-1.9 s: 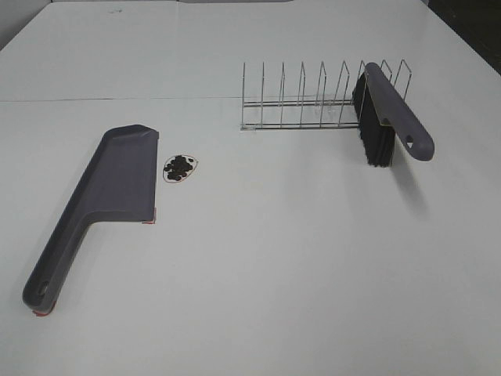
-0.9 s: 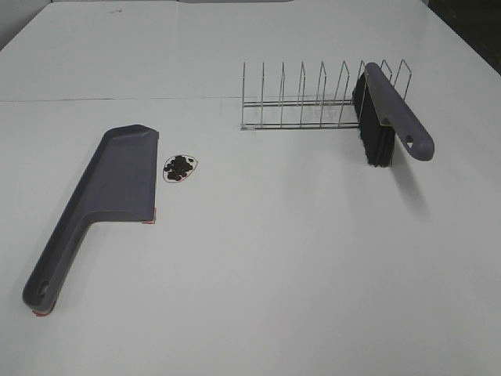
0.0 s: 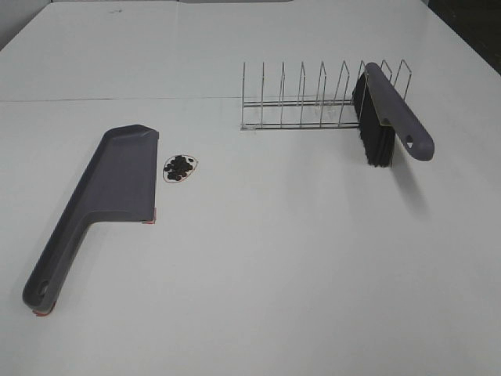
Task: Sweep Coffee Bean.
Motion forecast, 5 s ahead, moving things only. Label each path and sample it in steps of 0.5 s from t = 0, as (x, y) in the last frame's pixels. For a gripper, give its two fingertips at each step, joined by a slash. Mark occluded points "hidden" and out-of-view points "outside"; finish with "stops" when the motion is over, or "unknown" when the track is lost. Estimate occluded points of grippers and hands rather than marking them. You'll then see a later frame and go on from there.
left gripper: outside outside outside outside outside outside outside (0, 208)/(18, 204) (6, 214)/(42, 209) (20, 227)/(70, 222) (32, 250)/(80, 248)

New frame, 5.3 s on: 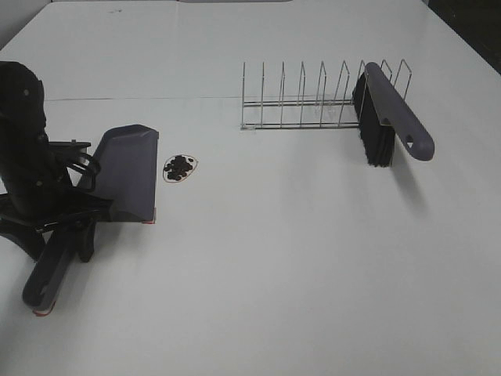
gray dustpan: (99, 202) (99, 202) (99, 201) (94, 167) (94, 169) (94, 171) stops
left gripper: (39, 262)/(85, 262) (49, 255)/(77, 257) (51, 255)/(78, 256) (45, 222)/(75, 223) stops
right gripper: outside outside outside outside outside outside outside outside (377, 58)/(422, 52) (369, 83)/(409, 80) (369, 99)/(401, 101)

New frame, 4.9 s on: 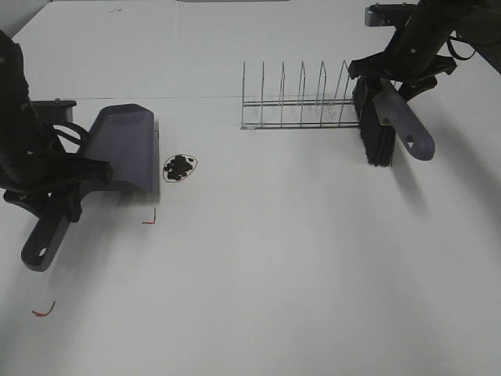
gray dustpan: (96, 174) (96, 175) (97, 178) (96, 179) (96, 191) (96, 204) (103, 210) stops
gray brush with black bristles: (387, 117) (397, 109) (419, 49) (419, 43) (359, 130) (350, 163) (311, 184) (237, 198) (166, 202) (180, 153) (204, 83)
dark coffee beans: (179, 168) (179, 168) (179, 168) (179, 168) (179, 168) (179, 168) (179, 168) (150, 177) (116, 188) stops
left gripper: (45, 220)/(75, 222) (45, 220)/(75, 222) (45, 220)/(75, 222) (44, 221)/(74, 222) (43, 236)/(72, 238) (45, 258)/(74, 260) (50, 266)/(78, 268) (51, 268)/(79, 271) stops
right gripper: (368, 99)/(402, 102) (376, 99)/(399, 94) (395, 39)/(421, 33) (388, 36)/(421, 28) (328, 117)/(354, 112) (321, 151)/(344, 146) (280, 172)/(301, 166) (208, 185)/(230, 177) (139, 187)/(163, 179) (146, 138)/(171, 131) (161, 58)/(189, 50)

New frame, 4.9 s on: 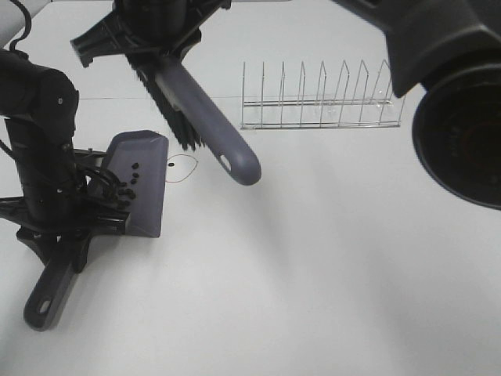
gray brush with black bristles: (187, 104) (270, 45) (311, 55) (255, 131) (211, 172) (184, 179) (240, 117) (319, 80) (412, 61) (411, 90) (411, 118)
right gripper: (146, 85)/(173, 77) (232, 18)/(261, 13) (281, 33)/(309, 32) (227, 116)/(251, 110) (182, 160)/(205, 152) (151, 164)/(175, 157) (205, 104)/(230, 95) (284, 69)/(312, 60) (380, 51)/(411, 42) (381, 80)/(410, 72) (382, 109)/(409, 102)

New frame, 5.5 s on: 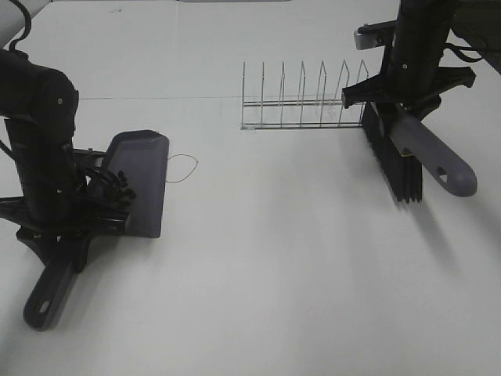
gray dustpan: (105, 213) (105, 213) (105, 213) (105, 213) (105, 213) (105, 213) (105, 213) (105, 213) (118, 205) (138, 201) (143, 201)
gray brush with black bristles: (410, 145) (405, 139) (401, 134) (396, 131) (392, 128) (388, 121) stops
dark coffee beans: (117, 190) (117, 190) (117, 190) (117, 190) (117, 190) (117, 190) (117, 190) (117, 190) (127, 187) (146, 185) (151, 185)
left gripper: (50, 269)/(78, 273) (50, 269)/(78, 273) (50, 269)/(78, 273) (50, 269)/(78, 273) (50, 269)/(78, 273) (50, 269)/(78, 273) (50, 269)/(78, 273) (50, 269)/(78, 273) (68, 259)/(97, 262) (88, 255)/(117, 257) (92, 253)/(134, 255)
right gripper: (384, 136)/(408, 130) (381, 126)/(405, 121) (379, 117)/(403, 112) (377, 109)/(401, 105) (375, 101)/(398, 98) (368, 99)/(409, 97) (370, 89)/(421, 86) (390, 45)/(448, 41) (423, 71)/(498, 74) (488, 131)/(499, 136) outside

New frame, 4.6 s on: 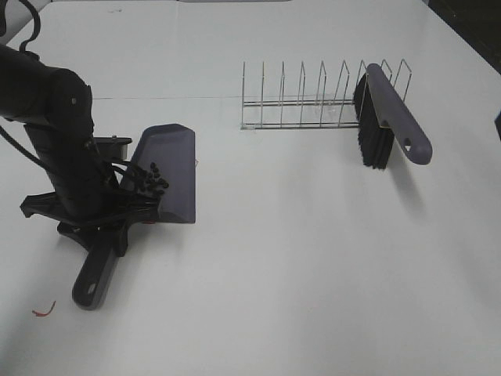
left gripper: (92, 254)/(121, 256) (92, 253)/(137, 255) (79, 248)/(128, 249) (18, 189)/(62, 194) (0, 166)/(0, 171) outside outside outside outside outside outside

